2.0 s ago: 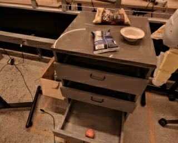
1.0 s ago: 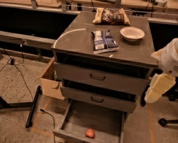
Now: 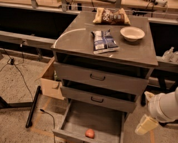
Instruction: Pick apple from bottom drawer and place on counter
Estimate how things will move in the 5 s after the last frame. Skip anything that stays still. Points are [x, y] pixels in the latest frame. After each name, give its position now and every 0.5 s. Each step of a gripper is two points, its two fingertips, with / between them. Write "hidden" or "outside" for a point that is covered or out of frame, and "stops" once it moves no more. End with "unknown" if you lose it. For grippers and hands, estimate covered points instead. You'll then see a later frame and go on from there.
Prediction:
robot gripper: [145, 92]/[137, 133] [145, 92]/[137, 132] [139, 92]/[129, 130] [129, 93]/[117, 126] [120, 98]/[110, 130] [114, 104]/[107, 134] [110, 105]/[103, 132] [107, 106]/[101, 133] [106, 108]/[100, 134] [105, 112]/[101, 136] [104, 113]/[100, 137]

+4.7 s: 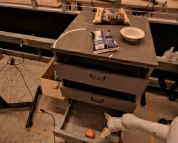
red apple: [90, 134] [90, 134] [90, 134] [90, 134] [90, 134] [90, 134] [90, 133] [88, 129] [85, 127] [85, 129] [92, 130]
robot gripper: [105, 113]/[101, 137] [103, 114]/[99, 137] [102, 114]/[98, 137] [100, 114]/[96, 136] [98, 114]/[94, 136] [97, 116]/[92, 137] [95, 117]/[91, 137] [92, 120]/[89, 135] [91, 122]/[89, 133] [92, 121]/[89, 134] [95, 117]/[90, 137]

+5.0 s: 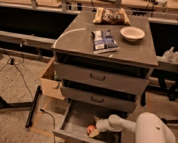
red apple: [92, 130] [89, 131] [88, 129] [88, 127] [87, 127] [89, 126] [92, 126] [96, 127] [100, 127] [101, 125] [102, 124]
robot gripper: [95, 117]/[90, 137] [92, 119]/[88, 136] [91, 121]/[87, 134] [90, 122]/[87, 132] [89, 122]/[86, 132] [91, 121]/[88, 131] [94, 121]/[91, 132] [99, 122]/[96, 133] [103, 121]/[100, 133] [104, 119]/[102, 132] [105, 118]/[103, 131]

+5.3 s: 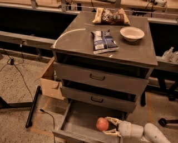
red apple: [102, 124] [104, 122] [105, 118] [106, 110] [106, 103] [106, 95] [106, 89] [107, 85] [106, 85] [110, 93] [98, 104]
reacher tool with black claw: hidden hidden hidden hidden hidden hidden hidden hidden [10, 137] [43, 124] [43, 123]
robot gripper: [106, 118]/[103, 132] [108, 115]/[105, 130] [110, 111]/[105, 127] [112, 104]/[106, 119] [113, 97]/[106, 112] [113, 90]/[106, 104] [114, 83]/[106, 98] [115, 80]/[107, 94] [115, 80]/[107, 94] [115, 79]/[107, 92] [121, 76]/[105, 100]

